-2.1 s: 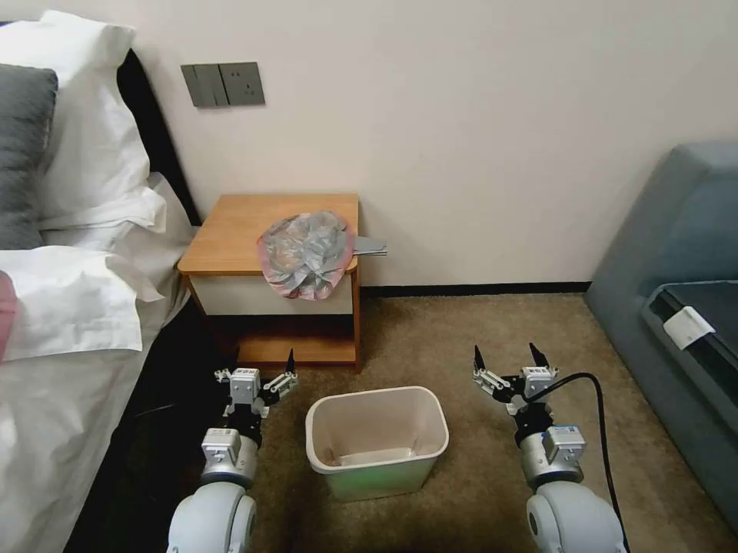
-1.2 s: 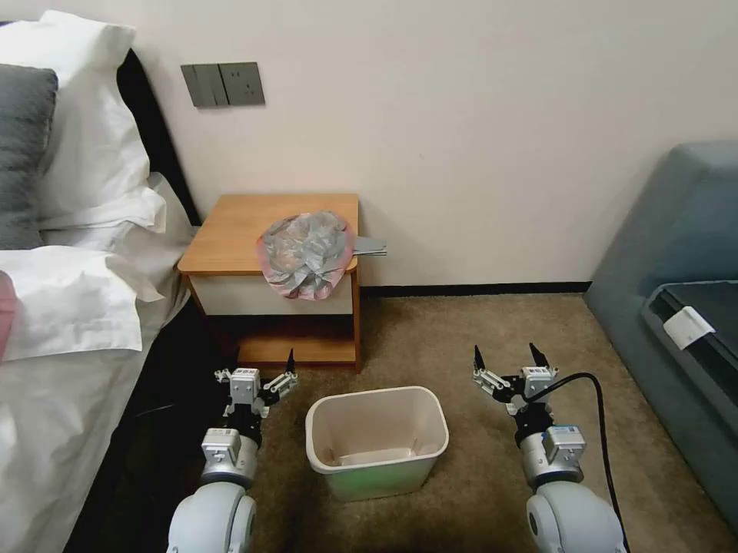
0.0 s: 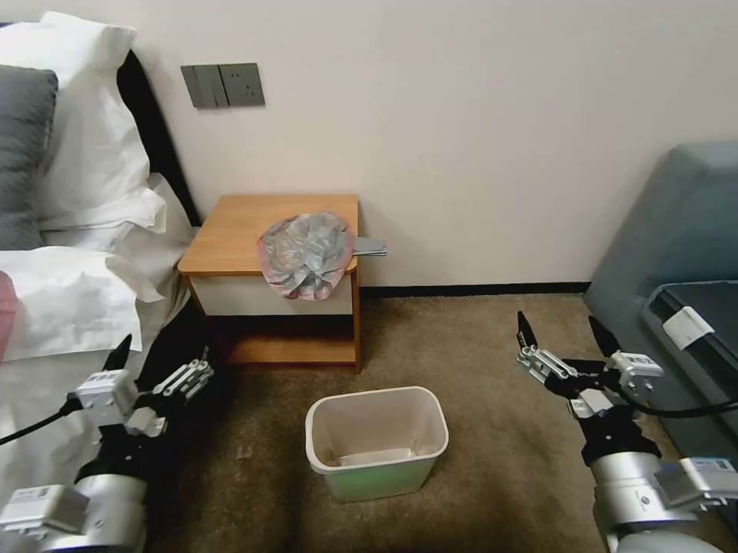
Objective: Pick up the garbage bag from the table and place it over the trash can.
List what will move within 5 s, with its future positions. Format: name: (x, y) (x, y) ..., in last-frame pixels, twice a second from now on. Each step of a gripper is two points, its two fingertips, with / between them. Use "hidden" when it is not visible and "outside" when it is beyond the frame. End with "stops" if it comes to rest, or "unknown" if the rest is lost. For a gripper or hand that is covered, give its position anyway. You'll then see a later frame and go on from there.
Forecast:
gray garbage bag with pink rim: (309, 255) (309, 255) (309, 255) (309, 255) (309, 255) (309, 255) (309, 265) (323, 359) (330, 413) (331, 422) (341, 422)
robot's left gripper: (130, 337)/(204, 327) (148, 343)/(219, 341) (151, 345)/(222, 343) (142, 359)/(213, 353) (132, 372)/(205, 365) (131, 374)/(204, 366) (130, 374)/(203, 366) (127, 366)/(202, 358) (128, 357)/(202, 349) stops
robot's right gripper: (590, 321)/(520, 316) (560, 330)/(500, 325) (508, 317)/(469, 304) (429, 285)/(418, 252) (385, 269)/(378, 236) (376, 258)/(370, 239) (377, 251)/(377, 251) (377, 313)/(377, 313) (391, 372)/(391, 372) (412, 411)/(399, 402) (436, 425)/(402, 399)

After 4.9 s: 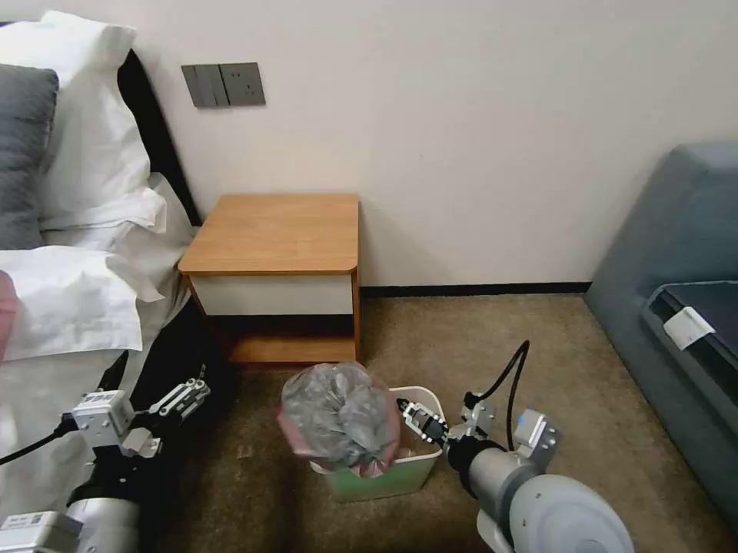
gray garbage bag with pink rim: (340, 418) (343, 435) (343, 435) (344, 435) (347, 435) (347, 434) (339, 433) (324, 416) (319, 409) stops
pale green trash can: (376, 442) (376, 442) (376, 442) (376, 442) (376, 442) (375, 442) (367, 433) (353, 415) (346, 408) (344, 404) (338, 397)
robot's left gripper: (127, 352)/(202, 344) (180, 350)/(250, 352) (287, 398)/(339, 404) (290, 423)/(316, 423) (301, 427)/(324, 424) (305, 427)/(326, 423) (309, 425)/(312, 424) (283, 387)/(287, 387) (278, 380)/(282, 379) (275, 381)/(279, 381) (269, 384)/(273, 383)
robot's right gripper: (430, 425)/(400, 403) (448, 416)/(408, 384) (480, 414)/(443, 378) (484, 424)/(446, 388) (485, 433)/(444, 399) (485, 437)/(444, 404) (459, 391)/(417, 370) (383, 404)/(345, 388) (348, 401)/(321, 388) (339, 393)/(333, 391) (357, 376)/(357, 376)

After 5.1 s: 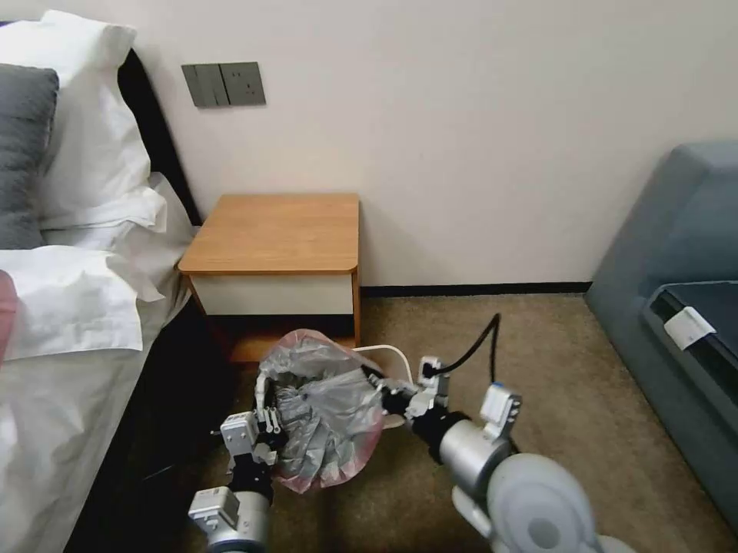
gray garbage bag with pink rim: (321, 410) (332, 391) (336, 381) (330, 374) (327, 365) (326, 358) (318, 357) (323, 361) stops
pale green trash can: (337, 395) (341, 391) (340, 382) (332, 369) (327, 361) (325, 355) (317, 351) (322, 354) stops
robot's left gripper: (267, 383)/(270, 382) (274, 382)/(277, 381) (274, 373)/(277, 372) (263, 357)/(266, 355) (265, 356)/(267, 355) (261, 354)/(263, 353) (254, 361)/(256, 359) (261, 365)/(263, 363) stops
robot's right gripper: (364, 369)/(364, 369) (389, 318)/(389, 318) (407, 330)/(407, 330) (416, 352)/(408, 347) (434, 376)/(407, 364) (450, 379)/(415, 367) (432, 348)/(413, 325) (401, 335)/(390, 320) (399, 324)/(398, 322) (401, 321)/(401, 321) (413, 346)/(413, 346)

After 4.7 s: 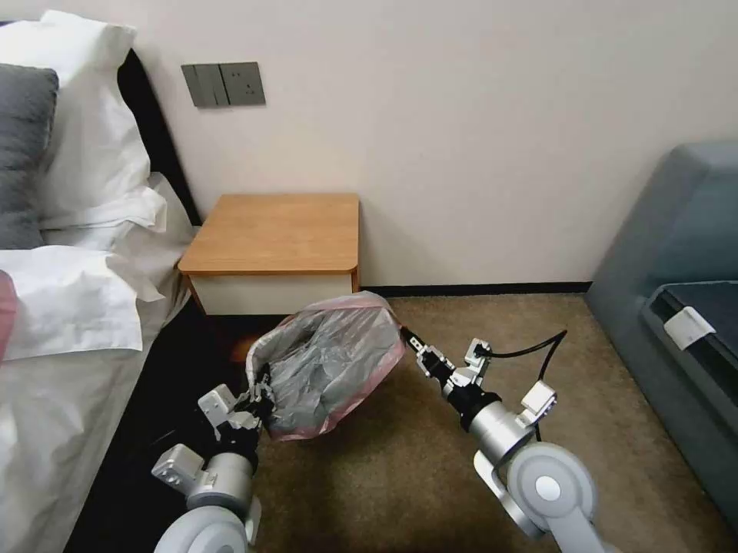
robot's right gripper: (403, 332)/(403, 331) (415, 340)/(415, 340) (401, 328)/(398, 316) (407, 339)/(399, 313) (401, 338)/(390, 317) (394, 322)/(390, 315) (391, 317)/(391, 316) (399, 324)/(398, 324) (401, 328)/(401, 328) (396, 336)/(396, 336) (399, 342)/(399, 342)

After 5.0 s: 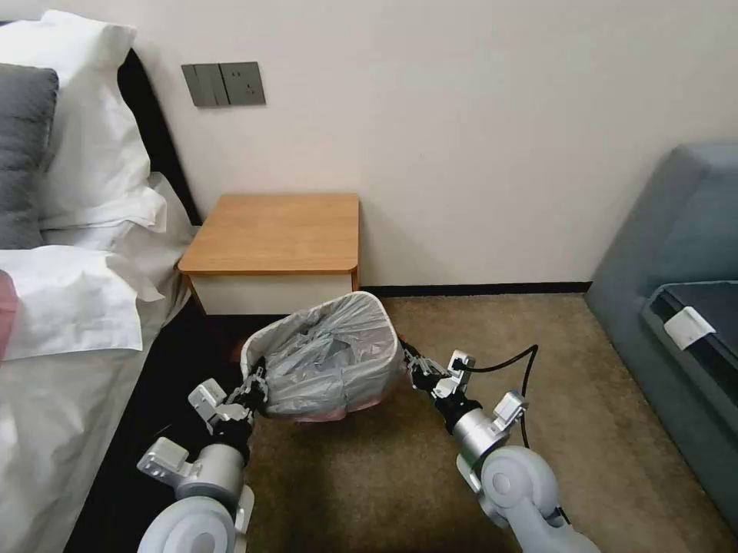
gray garbage bag with pink rim: (323, 359) (322, 359) (311, 351) (316, 365) (316, 377) (319, 377) (324, 375) (329, 373) (319, 372) (321, 382) (362, 429)
pale green trash can: (323, 357) (322, 356) (312, 349) (317, 364) (316, 377) (319, 377) (324, 376) (329, 374) (319, 373) (321, 383) (361, 433)
robot's left gripper: (259, 359)/(261, 358) (261, 360)/(262, 359) (252, 358)/(254, 356) (251, 359)/(253, 358) (257, 361)/(259, 360) (250, 357)/(253, 357) (253, 353)/(256, 352) (264, 353)/(267, 352) (258, 356)/(261, 356) (252, 372)/(255, 371) (301, 421)/(303, 420)
robot's right gripper: (399, 342)/(399, 342) (401, 337)/(400, 337) (408, 347)/(399, 345) (425, 287)/(400, 285) (281, 351)/(272, 376) (289, 366)/(288, 366) (296, 368)/(296, 368) (307, 367)/(307, 367) (301, 366)/(301, 367) (327, 338)/(326, 341) (448, 318)/(418, 333)

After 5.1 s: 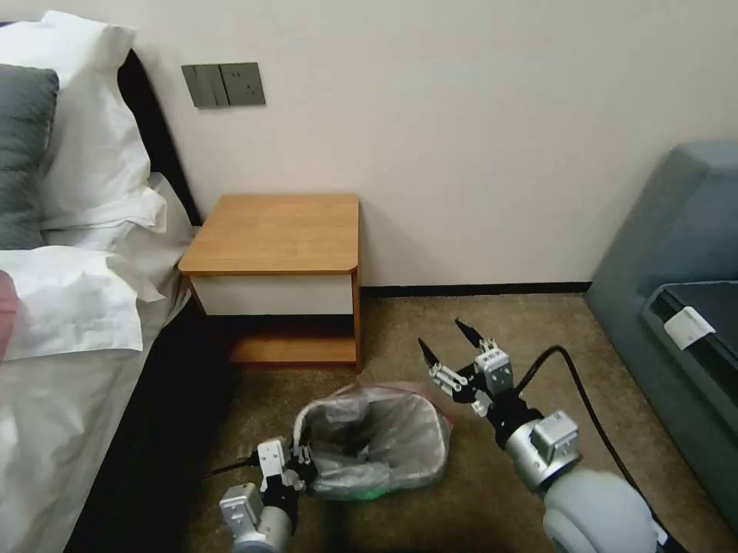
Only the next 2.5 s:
gray garbage bag with pink rim: (371, 440) (368, 431) (366, 425) stops
robot's left gripper: (307, 430)/(309, 430) (293, 429)/(314, 425) (228, 386)/(280, 379) (166, 415)/(229, 407) stops
robot's right gripper: (458, 327)/(421, 346) (457, 334)/(406, 358) (488, 353)/(436, 369) (543, 397)/(484, 397) stops

